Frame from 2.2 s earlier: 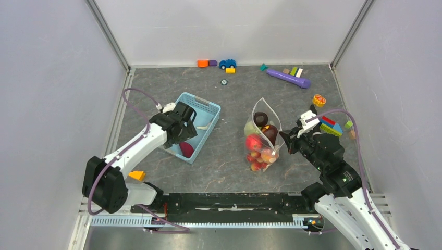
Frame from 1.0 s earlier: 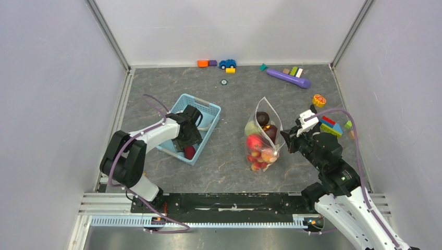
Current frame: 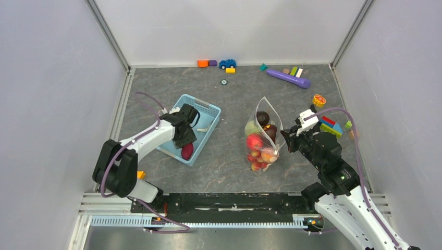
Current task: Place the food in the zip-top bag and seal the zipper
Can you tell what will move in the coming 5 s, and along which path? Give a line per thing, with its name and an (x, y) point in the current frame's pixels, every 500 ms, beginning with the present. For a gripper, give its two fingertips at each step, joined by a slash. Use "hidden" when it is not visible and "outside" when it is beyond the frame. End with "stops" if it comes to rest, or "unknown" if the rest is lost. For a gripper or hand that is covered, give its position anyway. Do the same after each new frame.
dark red sweet potato: (187, 150) (182, 139) (189, 126) (223, 113) (262, 108) (272, 112) (271, 119) (270, 125) (264, 123) stops
left gripper: (192, 143)/(181, 148) (187, 132)/(176, 137) (195, 119)/(185, 126) (232, 105)/(223, 114) (273, 103)/(264, 112) (283, 108)/(274, 116) (283, 114)/(271, 122) (285, 116)/(268, 126) (267, 110)/(253, 123) (221, 107)/(220, 120) (200, 108)/(203, 123)

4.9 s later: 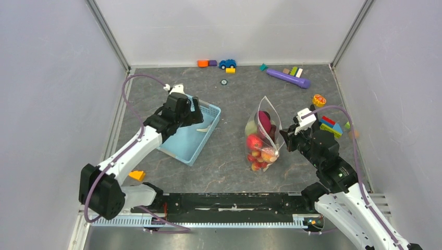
light blue plastic basket: (189, 130) (187, 130) (189, 135) (189, 140) (184, 138) stops
white toy mushroom: (203, 130) (204, 130) (203, 130) (199, 131) (194, 130) (215, 120) (238, 112) (261, 111) (271, 113) (272, 120) (270, 123)
left gripper: (199, 107)/(202, 122) (208, 113)/(208, 125) (209, 119)/(204, 126) (205, 124)/(195, 126) (199, 124)/(194, 125) (221, 117)/(217, 120) (244, 112)/(240, 116) (266, 109)/(262, 115) (275, 110)/(271, 116) (277, 117)/(273, 123) (277, 126)/(267, 137)

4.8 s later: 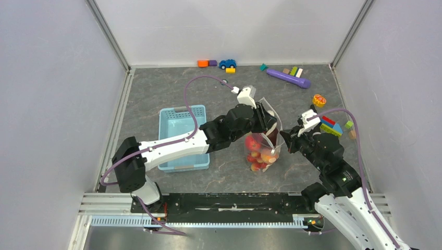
dark red sweet potato: hidden hidden (257, 123) (253, 126) (253, 127) (256, 131) (253, 133) (251, 133) (250, 135) (249, 136) (248, 140)
white toy mushroom: (271, 122) (268, 124) (265, 125) (261, 127) (263, 129) (265, 134) (264, 134) (262, 134) (261, 136) (259, 139) (263, 139)
clear dotted zip-top bag of food: (263, 137) (263, 137) (263, 137) (262, 138) (262, 139) (260, 143) (257, 144) (255, 144) (254, 145) (254, 146) (252, 149)
left gripper: (277, 119)/(269, 130) (278, 133)/(264, 145) (277, 155)/(262, 168) (274, 163)/(265, 178) (267, 158)/(262, 168) (252, 156)/(250, 160) (240, 146)/(238, 149) (236, 142)/(235, 145) stops
right gripper: (280, 131)/(281, 134) (279, 131)/(280, 134) (278, 131)/(279, 134) (276, 133)/(277, 136) (275, 134)/(276, 137) (272, 129)/(276, 132) (274, 128)/(278, 131) (269, 121)/(275, 135) (261, 110)/(268, 140) (242, 122)/(251, 146) (239, 132)/(242, 140)

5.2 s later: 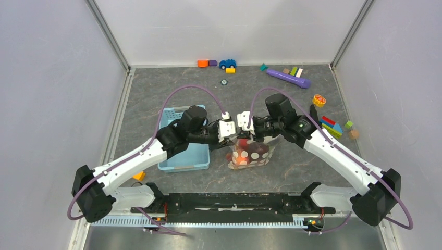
dark red sweet potato: (247, 142) (247, 144) (246, 142) (246, 142) (246, 142) (245, 143) (244, 143) (243, 145) (242, 145) (238, 146) (235, 145)
white toy mushroom: (264, 139) (264, 142) (265, 140) (266, 141) (267, 142) (266, 143) (266, 144) (266, 144) (264, 145) (260, 146) (253, 149)
clear dotted zip-top bag of food: (252, 150) (250, 154) (249, 151) (249, 150) (248, 151) (247, 151) (247, 152) (247, 153) (245, 153) (242, 153) (239, 154)
left gripper: (235, 141)/(233, 144) (226, 138)/(227, 151) (230, 134)/(234, 149) (231, 133)/(234, 147) (234, 135)/(237, 142) (238, 138)/(238, 141) (237, 140)/(237, 142) (236, 140)/(236, 142) (234, 140)/(234, 142) (230, 140)/(230, 142) (225, 138)/(225, 141)

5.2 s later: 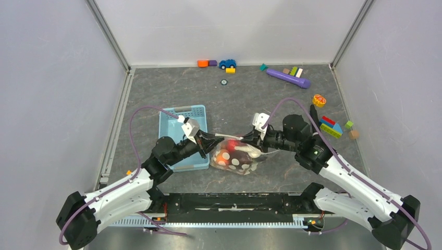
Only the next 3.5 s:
dark red sweet potato: (234, 145) (237, 140) (235, 137) (235, 136) (239, 134) (246, 131) (252, 117) (255, 112)
white toy mushroom: (251, 151) (250, 148) (247, 143) (246, 140) (252, 137) (260, 133) hidden hidden
clear dotted zip-top bag of food: (238, 154) (239, 149) (238, 146) (238, 144) (242, 143) (247, 141) (255, 128) (258, 123)
left gripper: (224, 137)/(223, 140) (221, 131)/(220, 134) (218, 128)/(217, 130) (217, 126)/(216, 129) (221, 125)/(217, 133) (226, 122)/(218, 138) (206, 120)/(200, 138) (184, 114)/(190, 134)
right gripper: (241, 138)/(242, 141) (248, 139)/(250, 142) (256, 140)/(257, 143) (267, 143)/(268, 146) (274, 138)/(276, 142) (281, 131)/(283, 136) (282, 121)/(282, 138) (289, 121)/(287, 140)

